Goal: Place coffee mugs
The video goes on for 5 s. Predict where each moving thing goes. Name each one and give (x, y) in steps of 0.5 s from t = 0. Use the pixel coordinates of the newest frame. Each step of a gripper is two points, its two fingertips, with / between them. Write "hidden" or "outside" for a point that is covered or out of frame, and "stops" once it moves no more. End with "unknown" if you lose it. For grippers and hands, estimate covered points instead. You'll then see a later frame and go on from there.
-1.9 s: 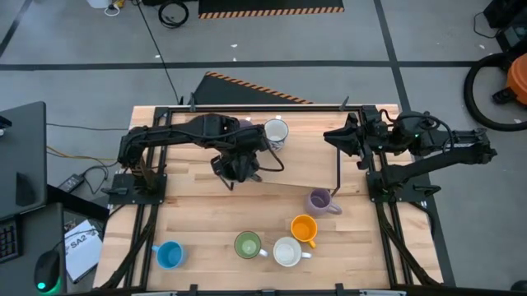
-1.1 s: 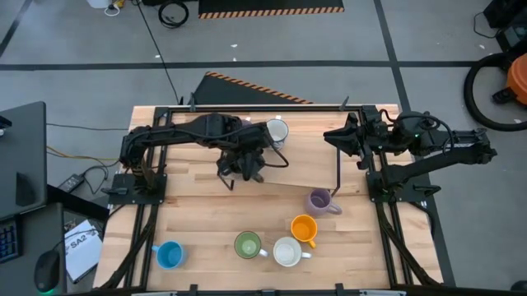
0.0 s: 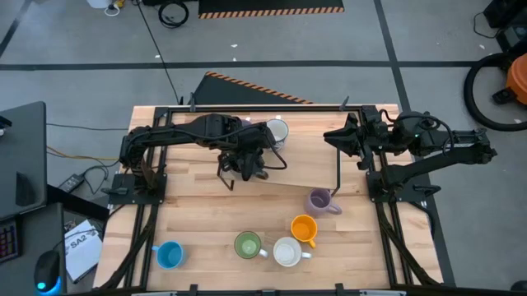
robot's left gripper: (259, 155)/(256, 157) (259, 156)/(257, 157) (259, 153)/(256, 155) (262, 152)/(256, 156) (262, 150)/(253, 156) (255, 144)/(249, 154) (251, 157)/(254, 164) (252, 158)/(259, 164) (254, 155)/(262, 161) (255, 155)/(261, 159) (255, 164)/(259, 167)

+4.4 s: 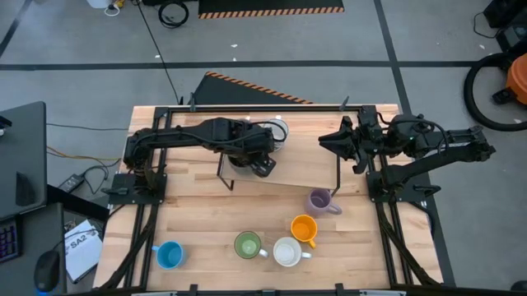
robot's left gripper: (254, 155)/(261, 160) (256, 161)/(260, 164) (247, 172)/(251, 176) (243, 171)/(246, 176) (240, 169)/(241, 173) (237, 168)/(238, 172) (236, 167)/(236, 170) (235, 165)/(235, 172) (231, 163)/(231, 169) (240, 155)/(240, 162) (259, 149)/(260, 156)

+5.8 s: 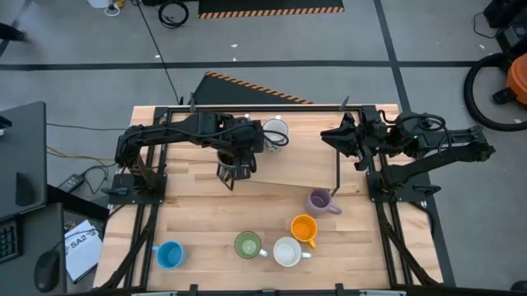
yellow mug: (304, 229) (304, 229) (304, 229) (304, 229) (304, 229) (304, 229) (304, 229) (304, 229) (305, 229) (304, 227) (297, 219)
robot's left gripper: (250, 151)/(250, 158) (255, 153)/(255, 159) (249, 194)/(250, 201) (238, 197)/(238, 203) (221, 223)/(220, 230) (210, 227)/(210, 233) (207, 224)/(207, 230) (205, 221)/(205, 227) (203, 219)/(203, 225) stops
robot's right gripper: (321, 137)/(320, 134) (321, 137)/(320, 134) (315, 147)/(314, 144) (292, 175)/(291, 170) (274, 202)/(274, 197) (293, 232)/(294, 227) (318, 243)/(316, 231) (318, 242)/(311, 232) (316, 239)/(311, 235) (315, 238)/(314, 237) (304, 227)/(303, 226)

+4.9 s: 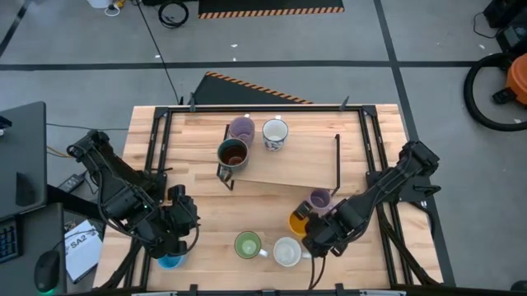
yellow mug: (301, 225) (282, 192) (266, 165) (268, 160) stops
robot's right gripper: (309, 231)/(308, 230) (279, 199)/(279, 197) (271, 180)/(271, 178) (271, 172)/(270, 170) (271, 173)/(270, 171) (271, 174)/(270, 169) (268, 172)/(267, 167) (265, 171)/(264, 166) (278, 145)/(278, 139) (294, 138)/(295, 128) (286, 146)/(288, 134)

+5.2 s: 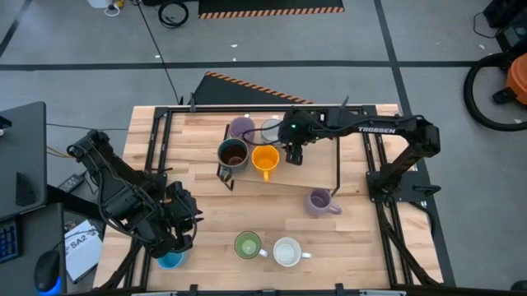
lavender mug: (320, 203) (320, 203) (320, 203) (320, 203) hidden hidden hidden hidden hidden hidden (302, 176)
robot's right gripper: (282, 148)/(284, 138) (280, 147)/(281, 137) (298, 160)/(300, 149) (306, 199)/(307, 188) (319, 214)/(320, 202) (318, 216)/(319, 207) (320, 214)/(321, 206) (316, 218)/(316, 214) (311, 224)/(312, 222) (296, 210)/(297, 209) (297, 177)/(298, 175)

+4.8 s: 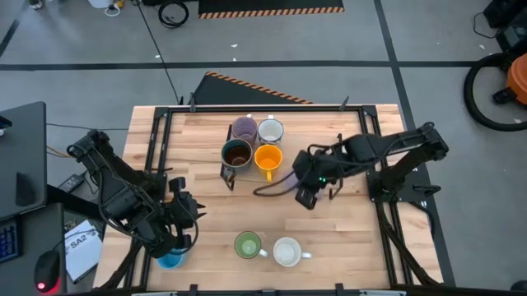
lavender mug: (301, 182) (302, 170) (300, 165) (300, 163) (301, 162) (302, 160) (307, 159) (309, 158) (311, 155) (316, 150) (315, 150)
robot's right gripper: (297, 187)/(297, 185) (297, 169)/(298, 168) (291, 169)/(294, 166) (294, 171)/(296, 167) (304, 170)/(304, 169) (310, 173)/(310, 172) (319, 171)/(318, 169) (321, 168)/(317, 163) (316, 162)/(313, 152) (299, 162)/(305, 155) (295, 162)/(302, 155)

